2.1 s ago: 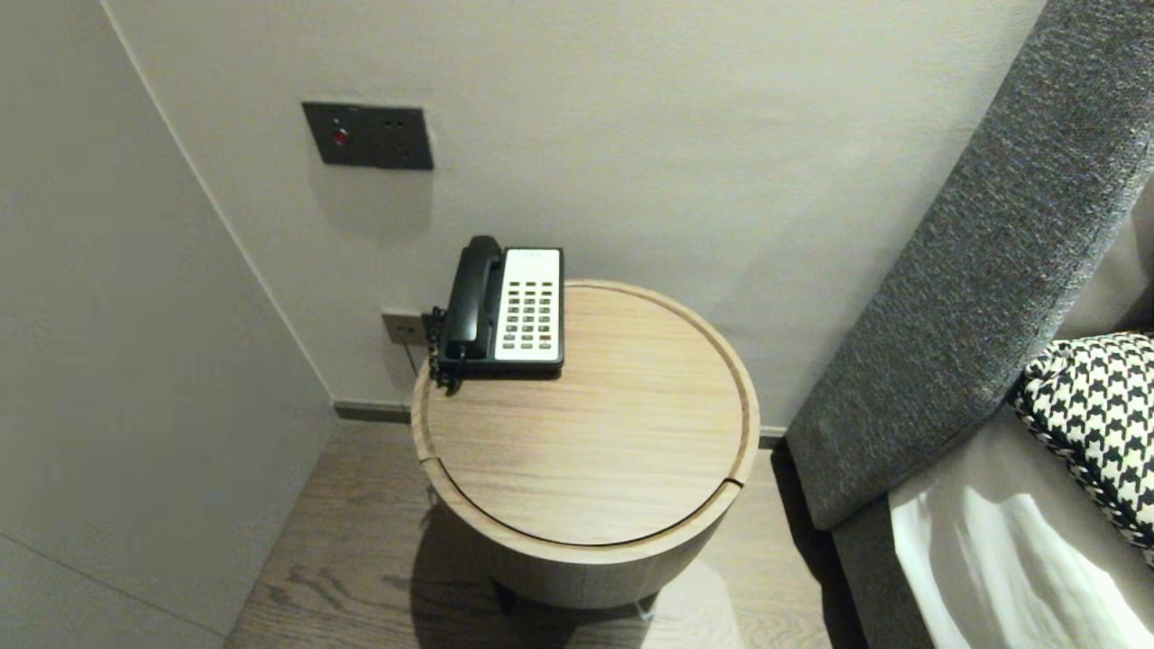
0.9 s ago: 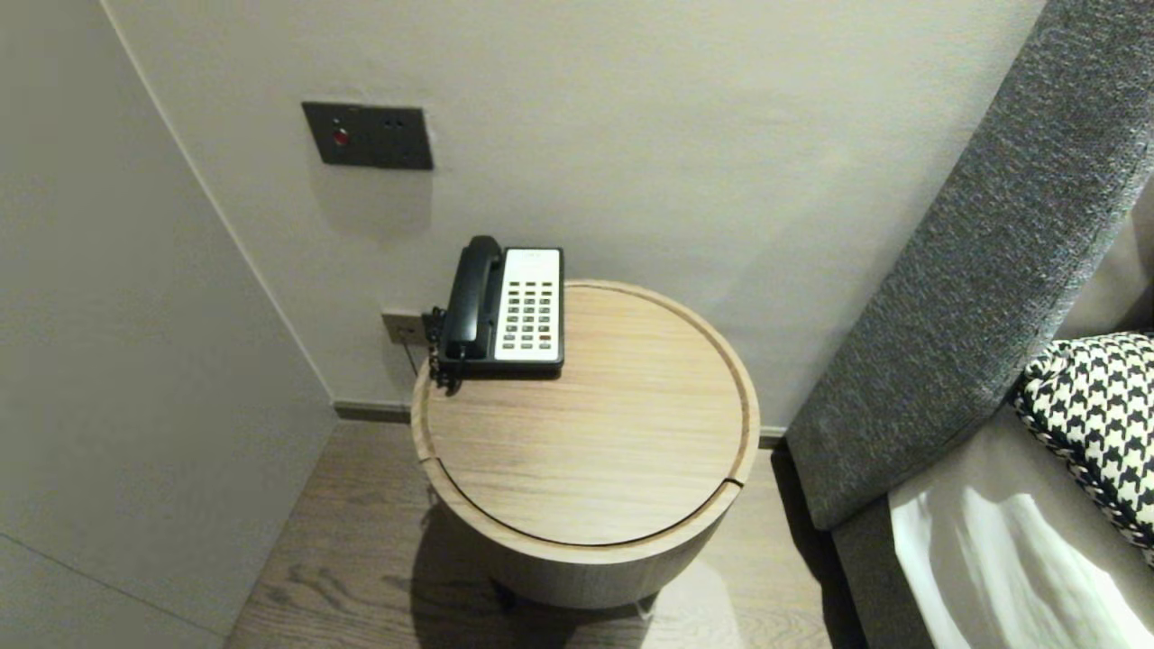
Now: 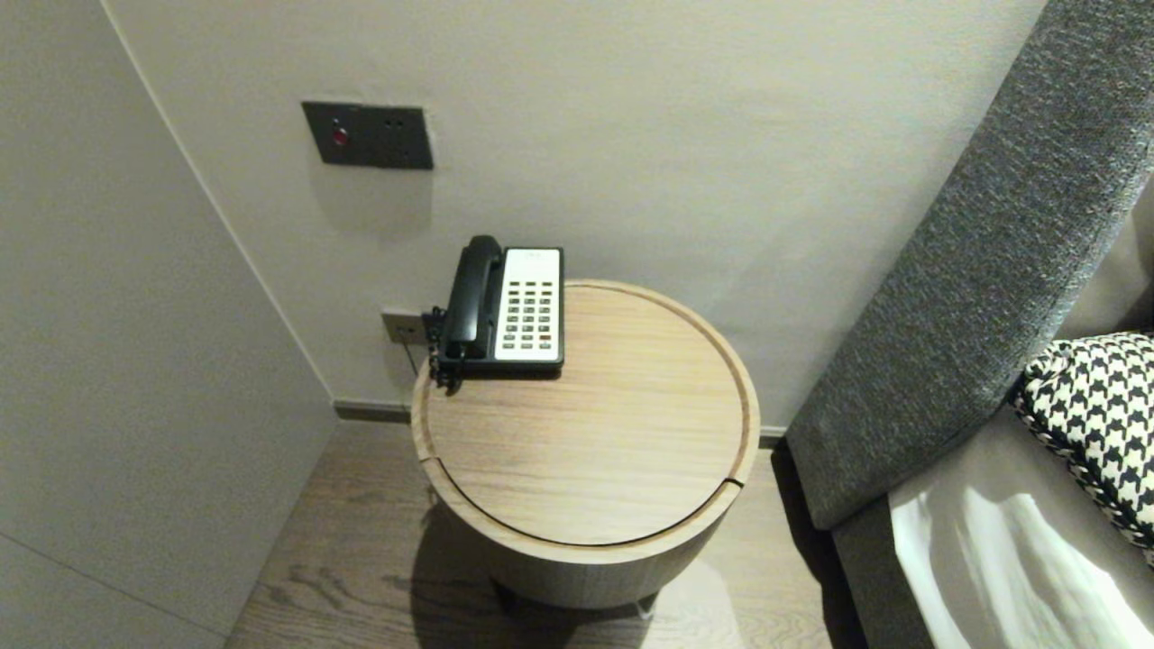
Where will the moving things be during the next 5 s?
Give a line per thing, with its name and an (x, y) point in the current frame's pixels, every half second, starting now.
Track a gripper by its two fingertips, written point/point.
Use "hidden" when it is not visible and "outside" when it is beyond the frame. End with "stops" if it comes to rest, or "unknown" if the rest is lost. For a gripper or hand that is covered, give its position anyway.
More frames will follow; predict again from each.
curved wooden drawer: (577, 534) (577, 534) (577, 534) (577, 534) (577, 534) (577, 534) (577, 534) (577, 534) (577, 542) (577, 563) (575, 590)
round white device: hidden hidden hidden hidden hidden hidden hidden hidden hidden (559, 523) (557, 576)
robot's right gripper: outside (1043, 363)/(1047, 365) (872, 409)/(876, 410) (767, 461)/(770, 461) (715, 473)/(718, 473) (696, 477)/(699, 477) (690, 494)/(693, 494) (693, 506)/(696, 506) (702, 527)/(704, 527) (708, 554)/(711, 553) (714, 607)/(717, 606)

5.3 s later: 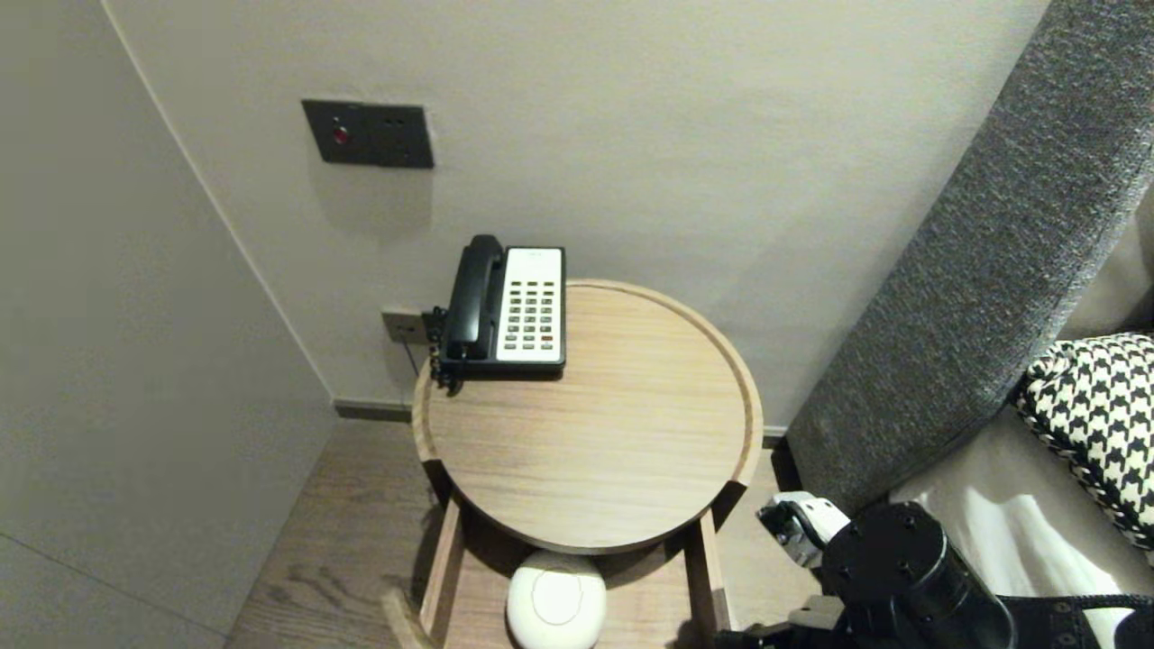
curved wooden drawer: (573, 604) (573, 620) stops
round white device: (555, 604) (553, 631) (550, 642) (550, 644) (550, 644) (550, 644) (550, 644) (550, 644) (550, 644) hidden hidden
robot's right gripper: (726, 639)/(729, 638) outside outside (734, 596)/(737, 595) (741, 576)/(745, 576) (641, 599)/(645, 599) outside (582, 647)/(586, 646) outside/(617, 644) outside outside

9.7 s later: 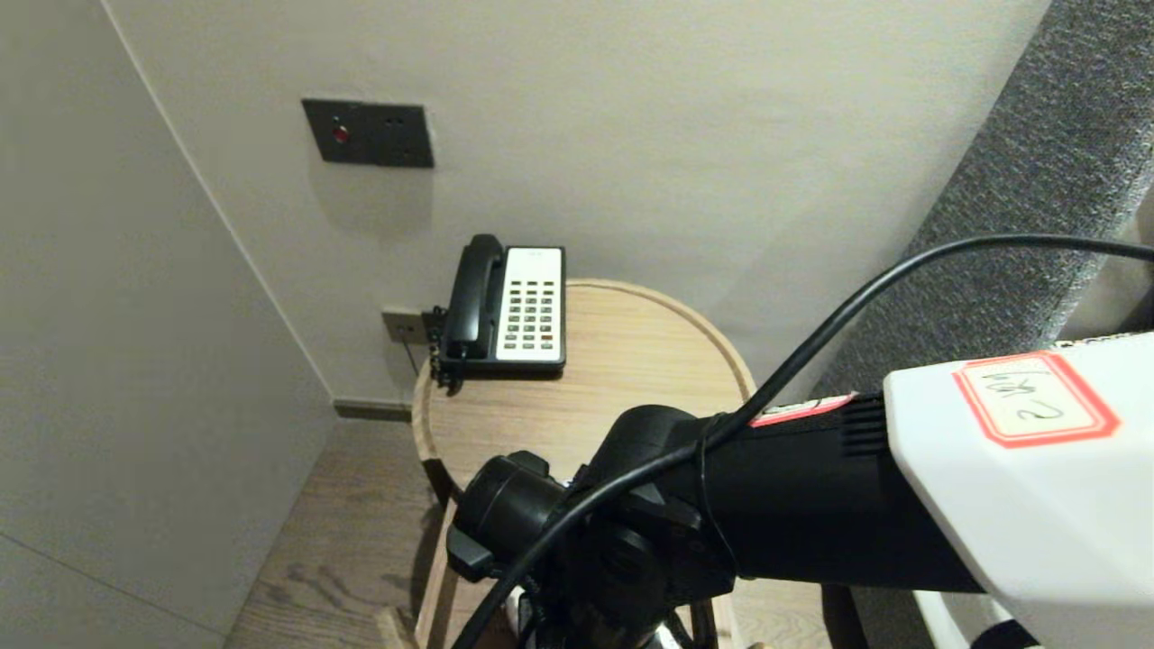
round white device: (555, 602) (555, 602) (555, 602) (555, 602) (554, 620) (552, 633) (552, 631) (552, 631) hidden hidden hidden
robot's right gripper: outside outside outside outside outside outside outside (609, 617)/(614, 618) outside outside outside

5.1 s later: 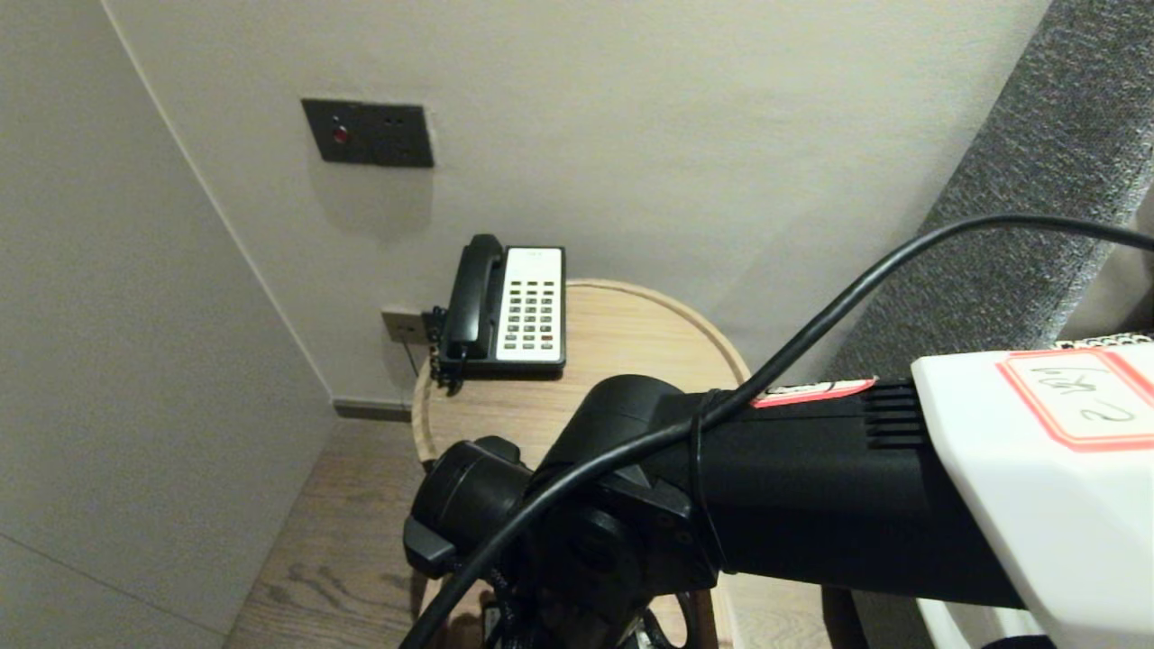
robot's right gripper: outside outside outside/(618, 617) outside/(608, 616) outside/(611, 611) outside/(603, 602) outside/(597, 599) outside/(592, 591) outside/(591, 577) stops

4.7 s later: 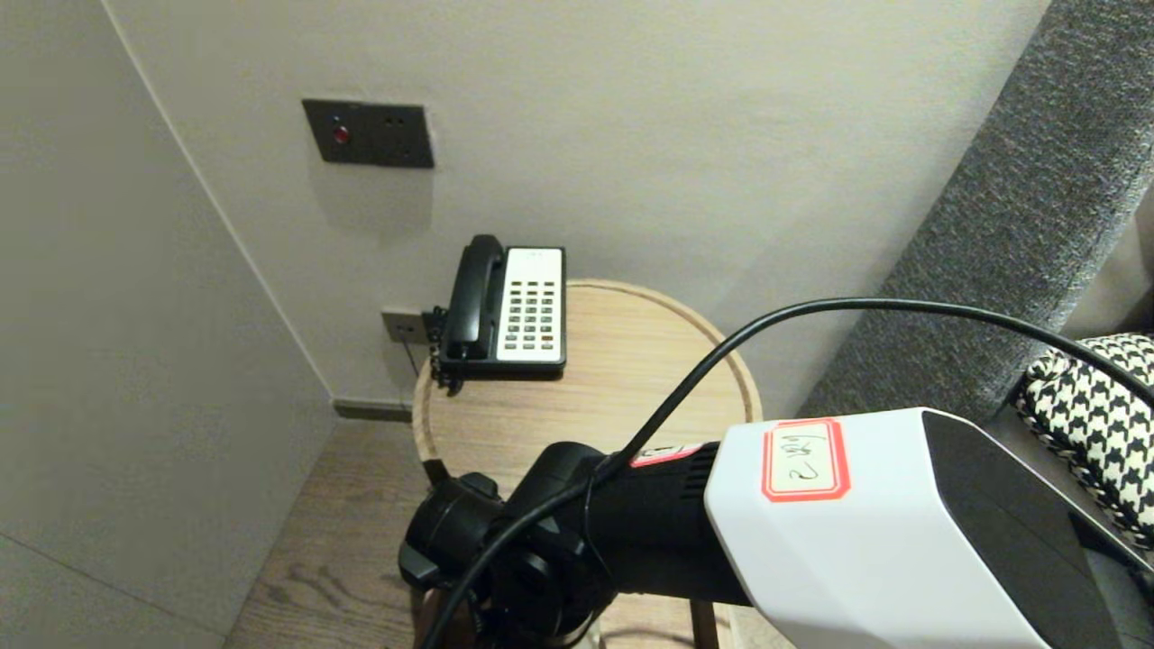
robot's right gripper: outside/(593, 578) outside/(592, 579) (539, 646)/(587, 593) (561, 626)/(563, 623) (554, 633)/(571, 613) outside/(596, 589) outside/(601, 583) outside/(600, 578) stops

